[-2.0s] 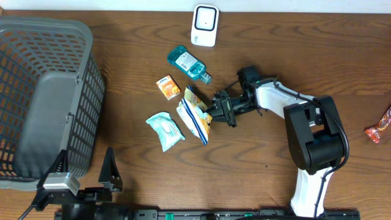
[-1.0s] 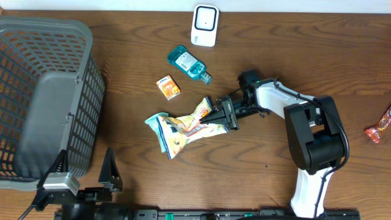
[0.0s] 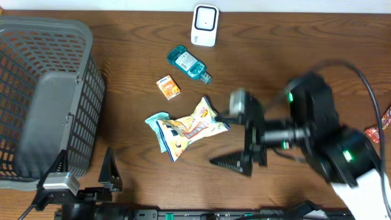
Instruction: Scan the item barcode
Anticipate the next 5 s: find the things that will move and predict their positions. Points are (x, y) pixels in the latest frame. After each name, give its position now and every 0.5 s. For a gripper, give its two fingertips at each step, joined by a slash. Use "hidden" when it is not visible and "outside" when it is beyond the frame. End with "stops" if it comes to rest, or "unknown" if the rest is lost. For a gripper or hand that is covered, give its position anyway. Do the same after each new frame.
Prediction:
yellow and white snack bag: (191, 128) (191, 128) (191, 128) (193, 128) (195, 127) (207, 123) (206, 126) (205, 132) (203, 130) (203, 126) (205, 104)
robot's right gripper: (210, 160)/(216, 121) (211, 141)/(221, 105) (200, 137)/(207, 110) (203, 129)/(205, 119) (210, 132)/(210, 132) (205, 128)/(228, 113) (210, 136)/(219, 125) (209, 144)/(209, 144) (200, 141)/(200, 141) (193, 133)/(193, 133) (215, 100)/(215, 100)

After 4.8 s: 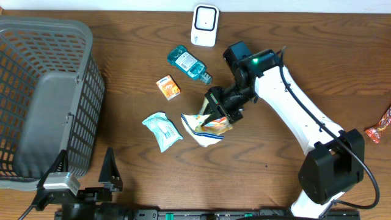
yellow and white snack bag: (206, 124) (204, 80) (212, 85) (214, 84) (215, 89) (232, 112) (240, 119) stops
robot's right gripper: (203, 122)/(203, 122) (204, 69)/(204, 69) (208, 94)/(208, 94) (205, 82)/(205, 82) (206, 100)/(206, 100) (235, 105)/(238, 110) (225, 109)/(245, 123) (229, 109)/(255, 112) (234, 128)/(260, 125) (217, 144)/(239, 123) (225, 138)/(250, 123)

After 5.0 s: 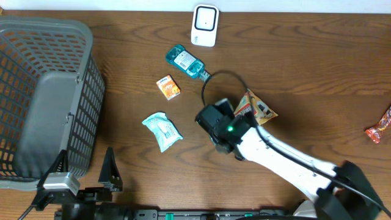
yellow and white snack bag: (243, 118) (242, 117) (241, 120) (241, 124) (234, 132) (224, 140) (223, 130) (223, 99) (230, 52) (225, 22) (213, 12)
robot's right gripper: (223, 136)/(250, 122) (211, 117)/(238, 132) (228, 101)/(239, 123) (235, 123)/(235, 123) (232, 135)/(232, 135) (220, 142)/(220, 142) (220, 134)/(220, 134) (229, 109)/(229, 109) (224, 46)/(224, 46) (218, 21)/(218, 21) (205, 4)/(205, 4)

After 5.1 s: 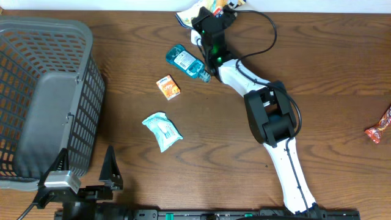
yellow and white snack bag: (211, 10) (225, 20) (326, 44) (369, 103) stops
teal mouthwash bottle: (188, 63) (188, 63) (188, 63) (188, 63) (188, 63) (188, 63) (188, 63) (194, 68) (213, 93) (212, 111) (187, 124)
robot's right gripper: (203, 7)/(203, 7) (211, 15)/(211, 15) (339, 42)/(339, 42) (379, 87)/outside (326, 46)/(348, 67) (207, 58)/(232, 51) (182, 66)/(203, 53) (189, 72)/(202, 65) (214, 106)/(229, 101) (212, 118)/(226, 112) (187, 130)/(198, 124)

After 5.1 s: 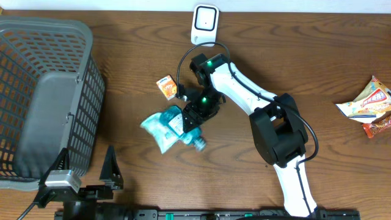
teal mouthwash bottle: (181, 127) (181, 128) (181, 128) hidden hidden (191, 115) (192, 116) (195, 116) (204, 119) stops
light teal wipes packet: (160, 132) (152, 140) stops
robot's right gripper: (185, 131)/(195, 124) (183, 131)/(193, 123) (171, 132)/(190, 112) (175, 126)/(186, 116) (184, 115)/(188, 113) (191, 106)/(197, 108) (191, 107)/(201, 114) (190, 105)/(207, 115) (190, 90)/(212, 100) (198, 85)/(228, 91) (196, 115)/(222, 113)

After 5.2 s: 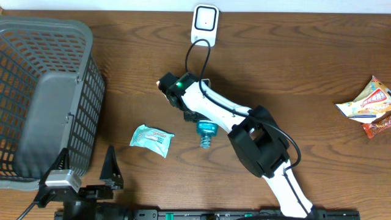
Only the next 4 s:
teal mouthwash bottle: (207, 120) (210, 121) (202, 123) (201, 123) (203, 122) (211, 118) (218, 113) stops
robot's right gripper: (201, 114)/(219, 113) (204, 116)/(217, 114) (193, 124)/(203, 121) (194, 124)/(204, 119) (193, 122)/(206, 116) (199, 118)/(203, 116) (213, 107)/(221, 103) (214, 108)/(223, 104) (216, 107)/(223, 104)

